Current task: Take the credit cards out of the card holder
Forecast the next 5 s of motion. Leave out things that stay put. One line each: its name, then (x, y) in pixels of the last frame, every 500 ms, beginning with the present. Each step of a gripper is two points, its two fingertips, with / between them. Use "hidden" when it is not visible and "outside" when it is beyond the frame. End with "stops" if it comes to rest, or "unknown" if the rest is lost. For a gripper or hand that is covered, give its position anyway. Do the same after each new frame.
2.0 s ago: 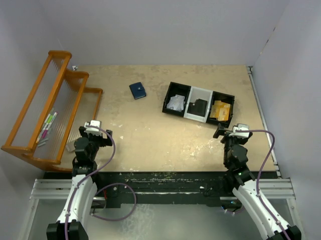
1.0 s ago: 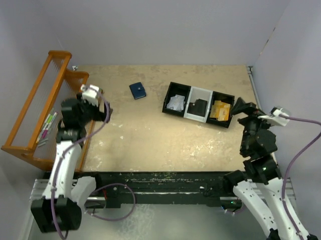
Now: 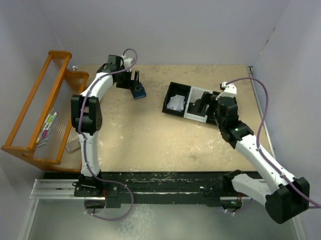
blue card holder: (138, 91) (138, 91) (141, 91) (144, 93) (144, 94) (144, 94) (144, 94) (145, 96) (147, 101) (147, 108) (147, 114)
robot's left gripper: (128, 88)/(139, 90) (128, 89)/(139, 90) (133, 88)/(137, 88) (137, 92)/(137, 92) (129, 99)/(140, 103) (135, 83)/(146, 87) (140, 81)/(149, 85) (144, 86)/(148, 88) (145, 96)/(146, 96) (142, 112)/(142, 113) (138, 107)/(143, 111)
robot's right gripper: (198, 102)/(216, 105) (187, 105)/(205, 105) (185, 105)/(202, 106) (184, 106)/(200, 108) (183, 101)/(199, 103) (182, 100)/(199, 102) (182, 102)/(198, 102) (181, 103)/(197, 104) (180, 103)/(196, 104) (183, 103)/(194, 103) (184, 104)/(188, 104)

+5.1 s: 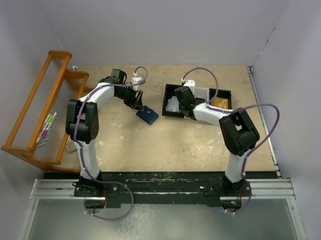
blue card holder: (147, 115) (147, 116) (145, 120) (138, 130) (136, 132) (135, 134) (134, 135) (136, 139) (136, 139) (134, 133) (133, 125)
three-compartment card tray: (198, 103) (193, 107) (189, 112) (184, 115) (181, 115) (178, 116) (175, 116) stops
robot's left gripper: (138, 107)/(143, 110) (139, 111)/(143, 113) (139, 113)/(141, 114) (132, 123)/(132, 123) (126, 128)/(126, 128) (126, 128)/(126, 129) (129, 127)/(129, 127) (129, 131)/(129, 131) (126, 121)/(129, 138) (127, 124)/(132, 139) (135, 126)/(135, 130)
robot's right gripper: (184, 104)/(188, 104) (178, 110)/(182, 110) (175, 114)/(179, 114) (169, 118)/(173, 118) (162, 117)/(167, 117) (153, 113)/(168, 113) (142, 134)/(148, 124) (135, 135)/(135, 126) (132, 133)/(132, 132) (130, 126)/(130, 124) (131, 117)/(131, 116)

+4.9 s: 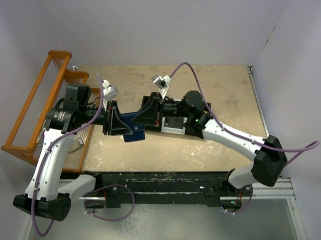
blue card holder: (133, 127) (134, 120) (132, 116) (130, 113) (127, 110) (125, 109) (124, 109) (124, 110) (125, 111) (126, 114) (127, 116)
robot's left gripper: (134, 128)/(134, 131) (136, 126)/(135, 128) (131, 121)/(132, 121) (128, 117)/(129, 117) (126, 116)/(127, 117) (124, 116)/(125, 117) (121, 114)/(122, 115) (120, 114)/(122, 115) (125, 118)/(126, 120) (125, 121)/(126, 122) (126, 122)/(126, 123)
robot's right gripper: (130, 120)/(130, 119) (133, 112)/(133, 111) (139, 98)/(148, 97) (134, 108)/(143, 107) (128, 109)/(136, 108) (128, 108)/(133, 108) (130, 109)/(132, 109) (136, 112)/(142, 112) (137, 108)/(147, 101) (130, 119)/(135, 110) (136, 117)/(139, 112)

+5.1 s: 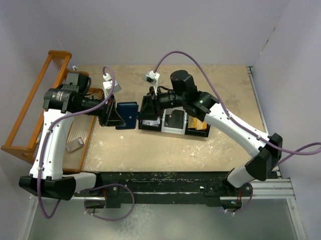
blue card holder: (127, 116) (128, 117) (130, 117) (139, 124) (141, 123) (129, 122) (119, 126) (120, 127) (129, 124) (137, 121) (139, 120)
robot's left gripper: (126, 122)/(126, 124) (126, 124)/(127, 125) (127, 122)/(127, 124) (119, 104)/(128, 118) (120, 112)/(129, 125) (116, 112)/(126, 128) (112, 114)/(118, 121) (116, 117)/(116, 117) (126, 116)/(127, 116) (133, 112)/(133, 112) (134, 110)/(134, 110)
robot's right gripper: (138, 117)/(139, 114) (138, 119)/(139, 116) (137, 118)/(137, 118) (146, 116)/(146, 116) (141, 112)/(141, 112) (132, 110)/(132, 110) (121, 114)/(122, 114) (125, 118)/(125, 118) (140, 112)/(143, 110) (154, 126)/(160, 117) (155, 138)/(155, 127)

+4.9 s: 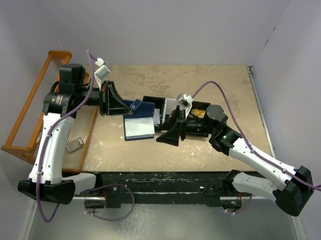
blue card holder: (139, 120) (139, 120) (139, 117) (139, 117) (139, 118) (138, 121) (142, 126) (141, 129) (139, 131) (138, 128) (141, 126)
robot's left gripper: (134, 110)/(134, 110) (134, 110)/(134, 111) (133, 109)/(133, 109) (133, 108)/(133, 109) (133, 109)/(133, 109) (133, 109)/(133, 111) (122, 102)/(128, 116) (118, 112)/(122, 133) (125, 117)/(127, 131) (130, 123)/(130, 123) (133, 120)/(133, 120)
robot's right gripper: (156, 139)/(158, 128) (149, 138)/(149, 127) (146, 127)/(150, 119) (141, 124)/(145, 114) (142, 116)/(145, 106) (142, 109)/(142, 108) (143, 115)/(143, 115) (137, 120)/(137, 120) (132, 123)/(132, 122) (130, 125)/(132, 119) (145, 135)/(146, 125)

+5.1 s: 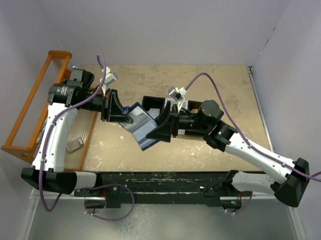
robot's left gripper: (133, 120)/(133, 120) (133, 118)/(133, 118) (133, 118)/(133, 118) (133, 117)/(133, 117) (133, 117)/(133, 117) (132, 117)/(132, 118) (132, 119)/(132, 119) (131, 118)/(131, 118) (131, 113)/(130, 120) (130, 107)/(129, 119) (130, 110)/(131, 122)
robot's right gripper: (146, 136)/(146, 127) (154, 140)/(155, 132) (156, 134)/(158, 129) (155, 131)/(158, 126) (151, 128)/(156, 121) (140, 122)/(145, 114) (137, 116)/(143, 109) (142, 118)/(143, 116) (147, 122)/(147, 121) stops

